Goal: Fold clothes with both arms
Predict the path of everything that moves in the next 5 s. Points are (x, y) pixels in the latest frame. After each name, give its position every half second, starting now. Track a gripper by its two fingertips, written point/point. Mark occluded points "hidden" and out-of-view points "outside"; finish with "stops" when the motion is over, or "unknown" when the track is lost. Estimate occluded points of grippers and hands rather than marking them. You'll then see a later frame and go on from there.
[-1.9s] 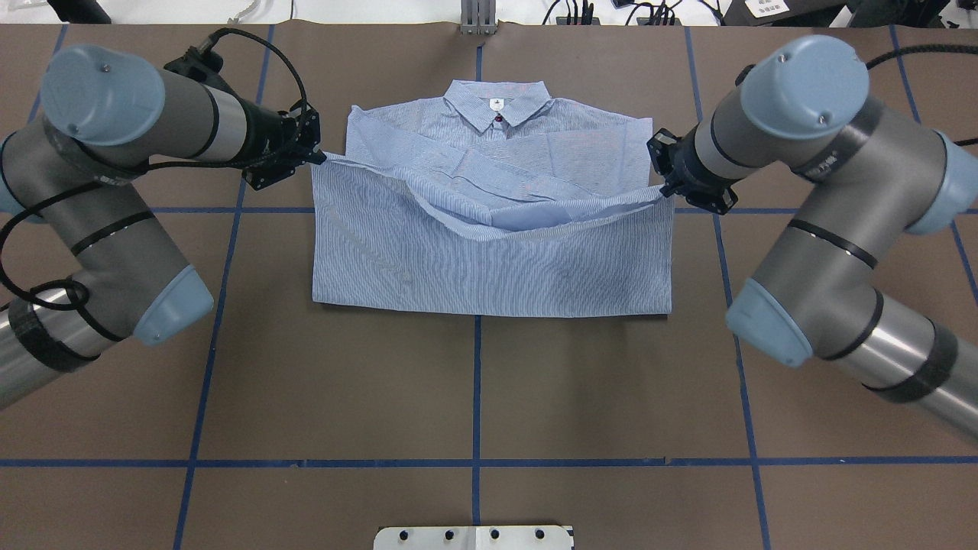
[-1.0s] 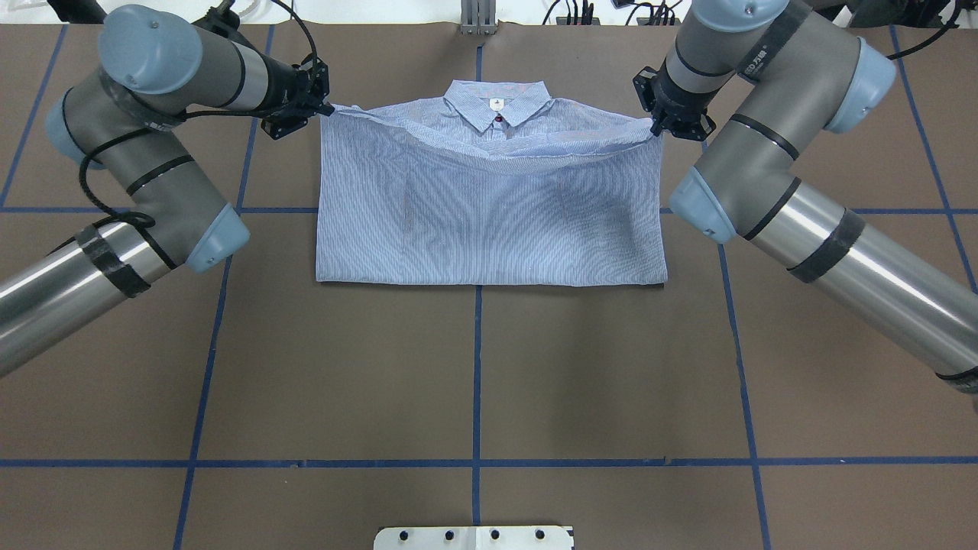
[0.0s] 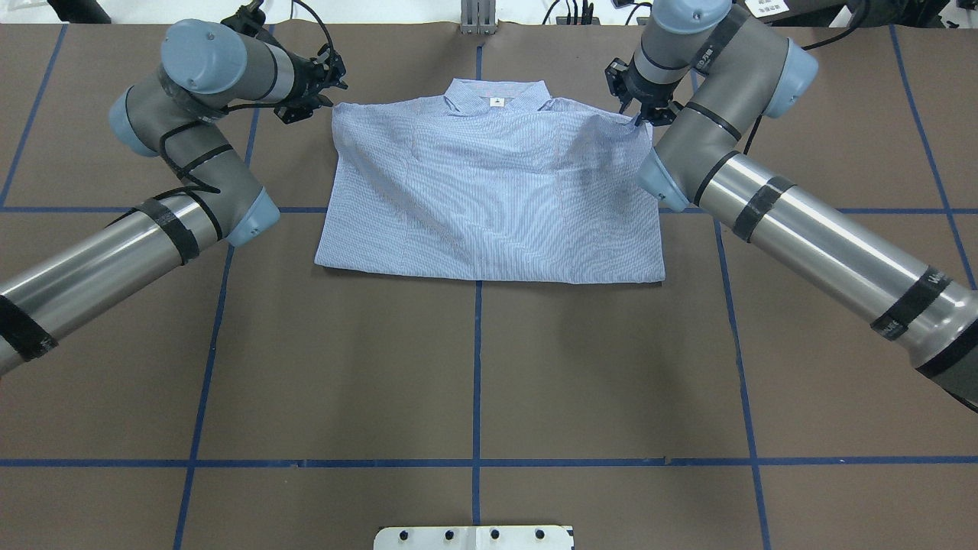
light blue striped shirt: (492, 188) (492, 188) (492, 188) (492, 188) (492, 188) (492, 188) (492, 188) (494, 190) (507, 207) (554, 307) (570, 364)
robot's left gripper: (331, 99)/(342, 86) (317, 79)/(337, 54) (301, 88)/(321, 62) (296, 89)/(316, 63) (292, 92)/(312, 66) (290, 94)/(309, 68) (289, 94)/(309, 68) (289, 93)/(309, 67) (296, 87)/(316, 61) (309, 101)/(330, 75) (314, 140)/(336, 113)
robot's right gripper: (624, 111)/(637, 121) (621, 74)/(662, 107) (644, 157)/(681, 196) (639, 229)/(676, 269) (629, 253)/(665, 288) (629, 261)/(660, 290) (633, 264)/(650, 281) (641, 271)/(642, 272) (650, 321)/(651, 322) (652, 476)/(653, 477) outside

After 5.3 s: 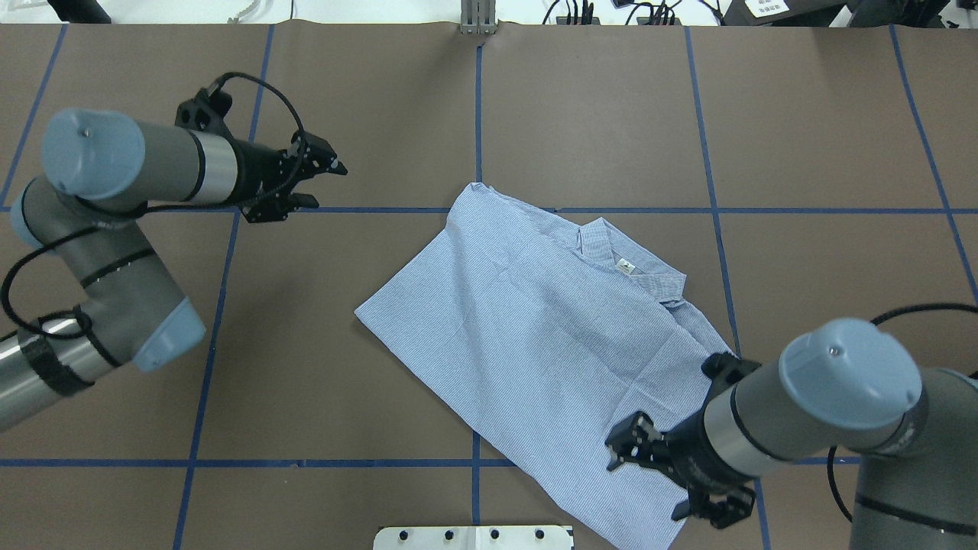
light blue striped shirt: (570, 364) (570, 364) (570, 364) (571, 364) (572, 363) (557, 351) (521, 314) (498, 285) (487, 272) stops
robot's left gripper: (320, 201)/(345, 172) (344, 302)/(372, 274) (352, 322)/(379, 297) (359, 320)/(381, 300) (371, 311)/(377, 306) (367, 281)/(368, 281) (367, 161)/(368, 161) (381, 109)/(382, 108) (360, 120)/(387, 103) (345, 128)/(373, 110) (341, 131)/(369, 112)
robot's right gripper: (616, 480)/(669, 520) (619, 316)/(668, 368) (617, 288)/(662, 340) (620, 287)/(665, 339) (619, 288)/(665, 340) (617, 287)/(663, 340) (617, 285)/(662, 338) (598, 272)/(642, 323) (567, 330)/(612, 373) (561, 374)/(608, 412) (564, 379)/(610, 415)

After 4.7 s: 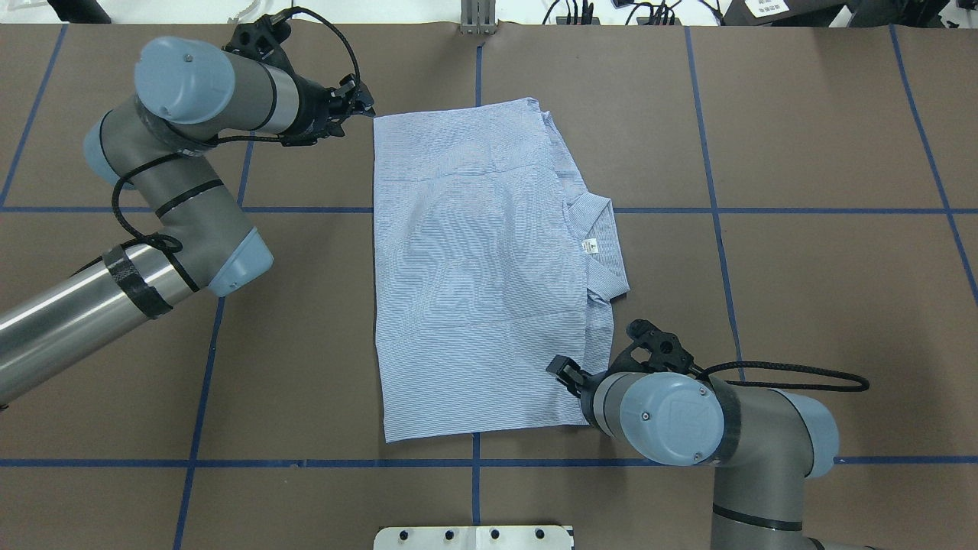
light blue striped shirt: (487, 272) (487, 272) (487, 272) (487, 273) (489, 275) (493, 283) (494, 290) stops
robot's left gripper: (343, 130)/(371, 112) (341, 131)/(369, 112) (337, 133)/(365, 113) (336, 132)/(364, 113) (331, 135)/(359, 115) (306, 208)/(332, 183) (335, 344)/(358, 316) (363, 423)/(387, 397) (378, 436)/(399, 415) (385, 436)/(394, 426) (387, 435)/(388, 434)
robot's right gripper: (562, 377)/(608, 414) (566, 379)/(612, 415) (574, 386)/(603, 409) (580, 392)/(592, 402) (586, 396)/(587, 397) (588, 405)/(589, 406) (584, 417)/(585, 418) stops

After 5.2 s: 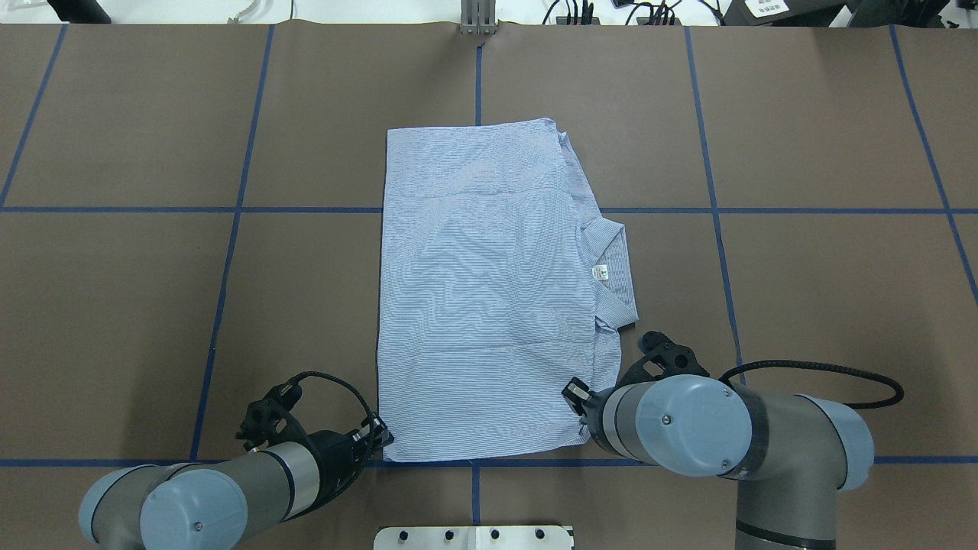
light blue striped shirt: (494, 292) (494, 292) (494, 292) (493, 292) (492, 296) (501, 323) (503, 302) (504, 272) (502, 249) (500, 231) (498, 208)
robot's left gripper: (388, 435)/(389, 434) (388, 438)/(394, 432) (392, 447)/(397, 441) (394, 452)/(395, 450) (394, 453)/(395, 452) (397, 458)/(398, 456) (402, 333)/(403, 332) (402, 227)/(403, 226) (392, 195)/(393, 194) (390, 182)/(391, 181) (385, 172)/(386, 171)
robot's right gripper: (586, 419)/(587, 420) (585, 419)/(586, 420) (585, 419)/(586, 419) (585, 418)/(586, 419) (584, 420)/(585, 421) (607, 435)/(608, 436) (612, 343)/(613, 344) (602, 252)/(603, 253) (585, 197)/(586, 198) (564, 168)/(565, 169) (554, 146)/(555, 147)

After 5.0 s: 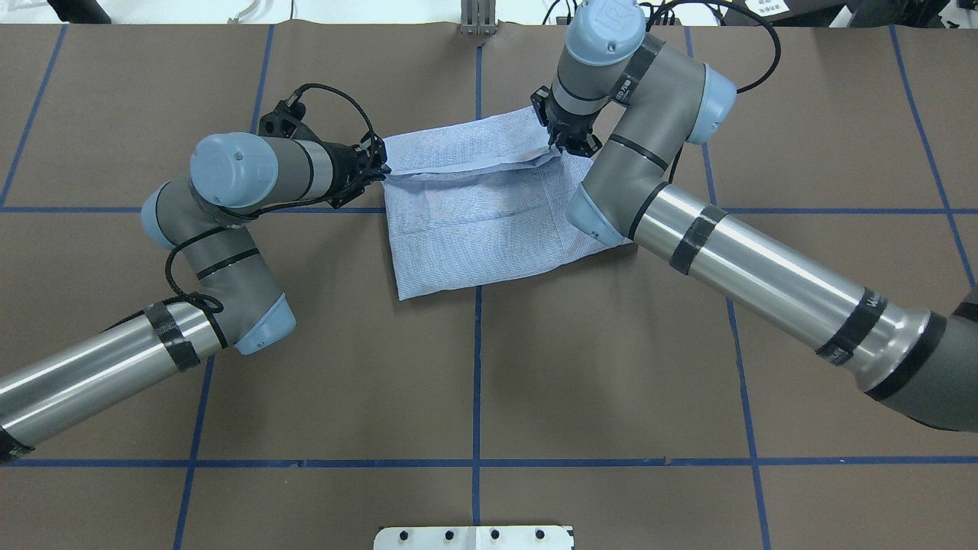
robot's left gripper: (384, 172)/(386, 171) (354, 161)/(371, 140) (331, 139)/(351, 119) (250, 137)/(275, 126) (102, 146)/(128, 149) outside outside outside outside outside outside
robot's right gripper: (554, 146)/(554, 147) (537, 100)/(565, 129) (564, 62)/(605, 95) (658, 70)/(707, 92) (789, 101)/(841, 111) (919, 131)/(972, 129) outside outside outside outside outside

